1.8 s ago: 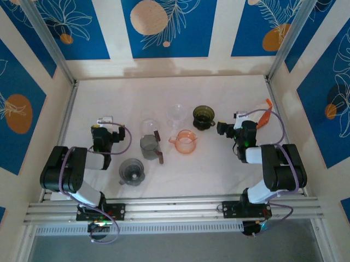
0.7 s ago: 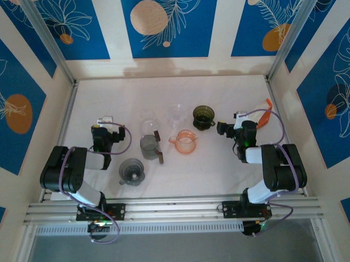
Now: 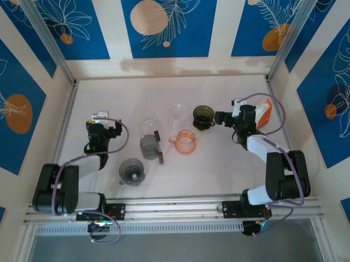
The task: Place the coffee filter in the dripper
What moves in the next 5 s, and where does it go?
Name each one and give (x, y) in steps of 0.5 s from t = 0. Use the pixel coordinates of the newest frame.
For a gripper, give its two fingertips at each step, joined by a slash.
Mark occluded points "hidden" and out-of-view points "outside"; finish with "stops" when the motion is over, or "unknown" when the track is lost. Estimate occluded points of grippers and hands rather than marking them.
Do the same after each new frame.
grey glass pitcher with wooden handle: (150, 148) (150, 148) (150, 148) (150, 148) (150, 148) (151, 149) (164, 154) (173, 157) stops
robot's left gripper: (95, 121)/(115, 120) (84, 114)/(99, 103) (93, 111)/(103, 101) (100, 114)/(110, 105) (103, 116)/(110, 105) (105, 120)/(111, 108) (108, 123)/(119, 114) (111, 131)/(125, 123) (102, 124)/(119, 117) (93, 125)/(111, 118) (93, 126)/(111, 119)
robot's right gripper: (222, 112)/(240, 113) (225, 104)/(242, 112) (226, 109)/(238, 119) (169, 137)/(181, 131) (154, 154)/(164, 147) (157, 154)/(160, 151) (174, 161)/(177, 158) (182, 165)/(188, 161) (163, 156)/(173, 148) (137, 164)/(146, 156) (138, 163)/(140, 162)

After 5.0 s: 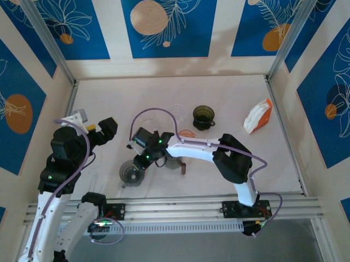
grey coffee dripper: (132, 174) (136, 163) (163, 148) (171, 144) (172, 145) stops
robot's left gripper: (93, 126)/(111, 119) (93, 126)/(111, 119) (98, 126)/(116, 119) (100, 127)/(117, 120) (100, 128)/(117, 121) (101, 128)/(118, 121) (112, 128)/(127, 123) (124, 135)/(138, 130) (125, 136)/(139, 131) stops
robot's right gripper: (138, 163)/(140, 162) (145, 152)/(145, 151) (178, 136)/(179, 136) (182, 136)/(183, 136) (183, 138)/(184, 138) (179, 140)/(184, 139) (183, 129)/(194, 127) (229, 124)/(240, 129) (264, 120)/(271, 126) (266, 117)/(272, 122) (267, 117)/(270, 119)

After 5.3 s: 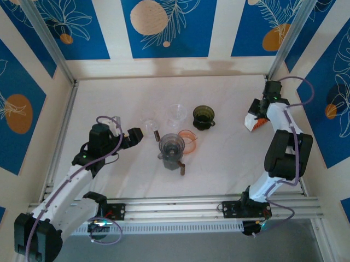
orange and white filter pack: (259, 115) (259, 115) (259, 115) (258, 115) (258, 115) (247, 109) (239, 109) (231, 110) (225, 111) stops
white paper coffee filter: (256, 116) (256, 116) (256, 116) (256, 116) (256, 117) (249, 111) (241, 112) (232, 113) (226, 114) stops
robot's right gripper: (260, 113)/(261, 113) (250, 109)/(252, 109) (271, 111)/(277, 115) (272, 108)/(278, 112) (273, 111)/(275, 112) (261, 103)/(261, 103) (237, 101)/(237, 101) (234, 100)/(242, 100) (224, 107)/(229, 107) (225, 105)/(227, 105) (225, 100)/(229, 100)

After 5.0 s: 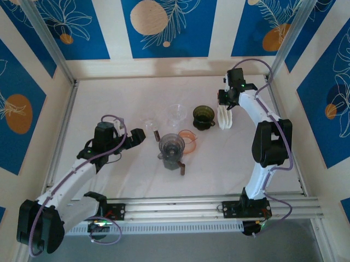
white paper coffee filter: (226, 114) (226, 114) (226, 113) (226, 110) (223, 110) (201, 122) (183, 141) (175, 144) (170, 144) stops
robot's left gripper: (129, 140)/(143, 134) (129, 140)/(143, 134) (129, 140)/(143, 134) (129, 140)/(143, 134) (129, 138)/(143, 131) (129, 133)/(142, 127) (131, 134)/(144, 128) (135, 136)/(146, 130) (139, 136)/(148, 129) (149, 139)/(157, 136) (152, 143)/(158, 142)
robot's right gripper: (225, 100)/(229, 100) (225, 102)/(228, 102) (227, 102)/(227, 102) (231, 94)/(231, 94) (232, 90)/(232, 90) (200, 113)/(201, 113) (181, 127)/(182, 127) (173, 127)/(173, 126) (165, 127)/(173, 125) (175, 124)/(184, 122) (177, 132)/(181, 131)

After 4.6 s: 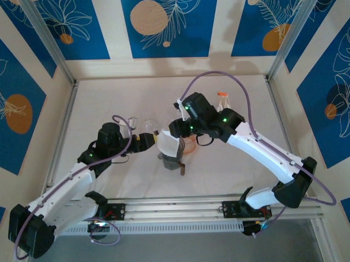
robot's left gripper: (148, 140)/(156, 138) (152, 144)/(158, 142) (152, 144)/(159, 142) (153, 143)/(159, 141) (153, 144)/(159, 142) (153, 144)/(159, 142) (151, 143)/(159, 141) (150, 142)/(160, 142) stops
robot's right gripper: (175, 126)/(183, 123) (178, 133)/(181, 132) (181, 134)/(181, 134) (183, 135)/(184, 135) (182, 136)/(186, 134) (180, 138)/(189, 134) (181, 142)/(191, 138) (181, 141)/(191, 138) (182, 135)/(192, 132) (174, 140)/(185, 135) (173, 140)/(187, 134)

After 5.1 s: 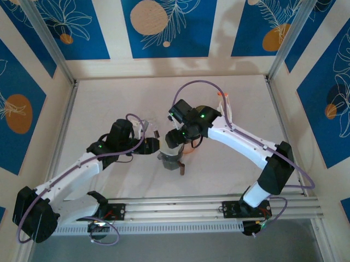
robot's right gripper: (173, 140)/(187, 135) (173, 145)/(186, 138) (173, 148)/(185, 141) (174, 149)/(186, 142) (173, 149)/(186, 142) (174, 145)/(187, 138) (181, 143)/(194, 137) (183, 140)/(197, 134) (180, 136)/(194, 131) (181, 145)/(194, 140) (180, 143)/(194, 138)

